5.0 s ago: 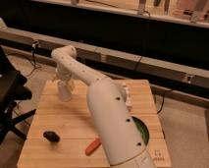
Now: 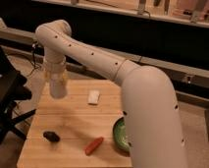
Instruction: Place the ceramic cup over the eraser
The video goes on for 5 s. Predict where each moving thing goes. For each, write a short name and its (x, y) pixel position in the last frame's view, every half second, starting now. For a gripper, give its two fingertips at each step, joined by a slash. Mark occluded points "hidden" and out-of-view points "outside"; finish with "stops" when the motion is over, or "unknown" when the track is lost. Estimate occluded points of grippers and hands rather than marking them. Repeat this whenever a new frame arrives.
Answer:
white ceramic cup: (58, 86) (57, 89) (57, 93) (56, 96) (55, 99) (55, 102) (54, 106) (53, 109) (52, 112) (52, 115) (51, 118)
robot's right gripper: (58, 85)/(56, 84) (55, 87)/(54, 87) (53, 90)/(51, 90) (51, 93)/(49, 93) (48, 97)/(47, 97) (48, 103)/(46, 102) (48, 106)/(46, 106) (48, 109)/(46, 109) (49, 112)/(47, 112) (49, 114)/(48, 114) (50, 115)/(48, 115)

